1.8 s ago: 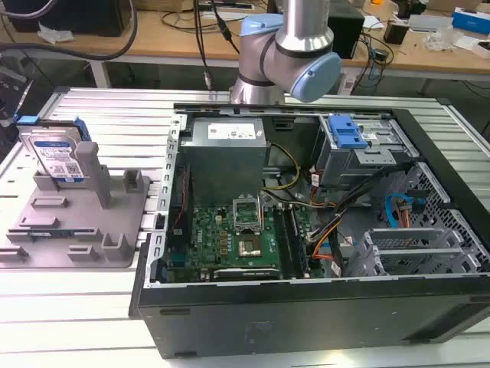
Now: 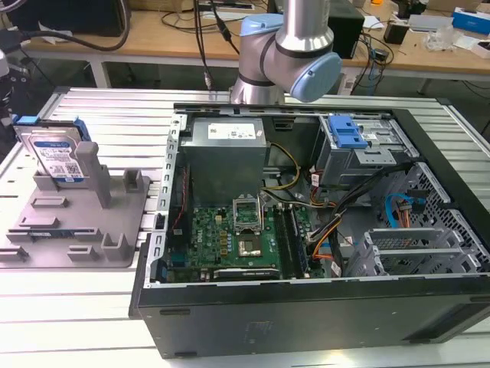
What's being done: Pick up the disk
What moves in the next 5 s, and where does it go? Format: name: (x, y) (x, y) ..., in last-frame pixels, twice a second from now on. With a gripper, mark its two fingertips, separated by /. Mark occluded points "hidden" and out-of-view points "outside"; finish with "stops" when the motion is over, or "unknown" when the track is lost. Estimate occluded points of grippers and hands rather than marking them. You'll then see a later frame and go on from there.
black two-finger gripper: (7, 147)/(17, 133) (12, 145)/(21, 129) (19, 141)/(26, 124) (29, 134)/(33, 117) (30, 134)/(33, 116) (29, 134)/(32, 115) (28, 133)/(30, 114) (27, 132)/(27, 114) (25, 131)/(25, 113) stops

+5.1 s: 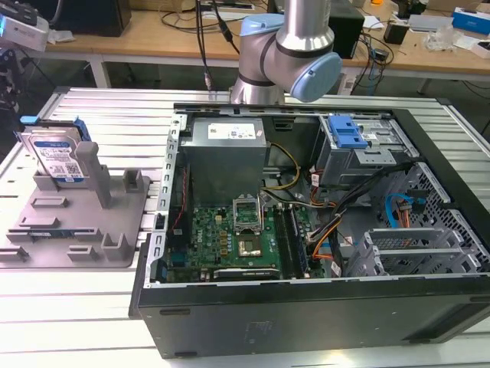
black two-finger gripper: (21, 130)/(24, 110) (18, 123)/(25, 104) (16, 117)/(26, 99) (17, 114)/(30, 94) (17, 113)/(31, 93) (16, 114)/(30, 93) (14, 116)/(27, 95) (14, 116)/(27, 96) (14, 118)/(27, 97) (16, 120)/(28, 100) (17, 123)/(30, 102)

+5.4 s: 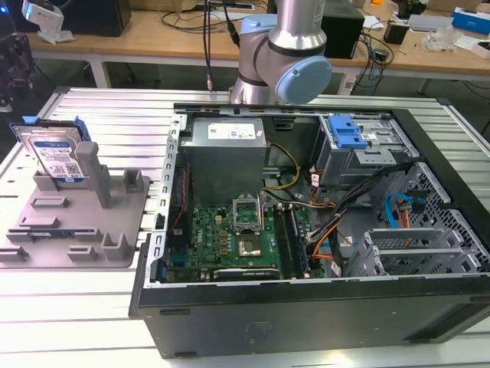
black two-finger gripper: (18, 125)/(31, 104) (21, 128)/(33, 108) (23, 131)/(35, 111) (25, 134)/(37, 113) (26, 136)/(38, 116) (28, 139)/(40, 119) (29, 141)/(41, 121) (31, 144)/(42, 123) stops

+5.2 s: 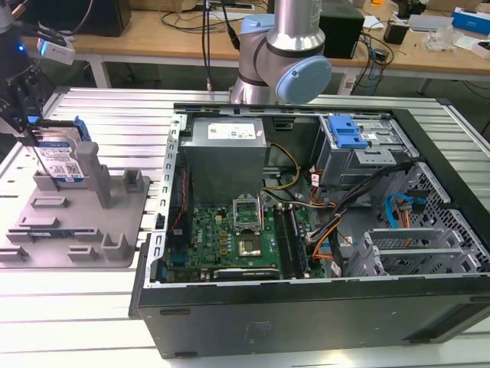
hard disk in blue caddy: (57, 153) (57, 153) (57, 153) (57, 153) (57, 153) (57, 153) (54, 148) (51, 139) (47, 130) (43, 121) (38, 110)
black two-finger gripper: (34, 146)/(44, 127) (34, 146)/(43, 127) (34, 146)/(43, 128) (35, 146)/(40, 133) (35, 146)/(39, 136) (35, 146)/(39, 136) (32, 139)/(36, 130) (26, 129)/(30, 120) (20, 119)/(24, 110) (14, 109)/(18, 100) (9, 100)/(14, 92)

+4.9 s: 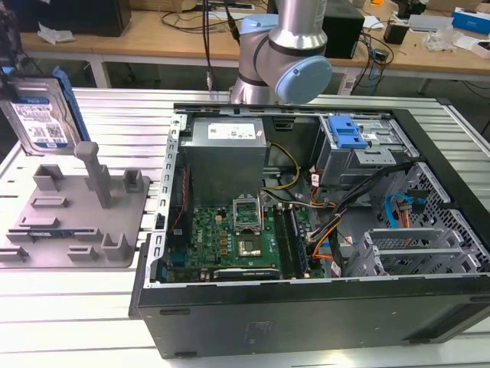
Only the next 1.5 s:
hard disk in blue caddy: (40, 114) (32, 95) (23, 75) (18, 64)

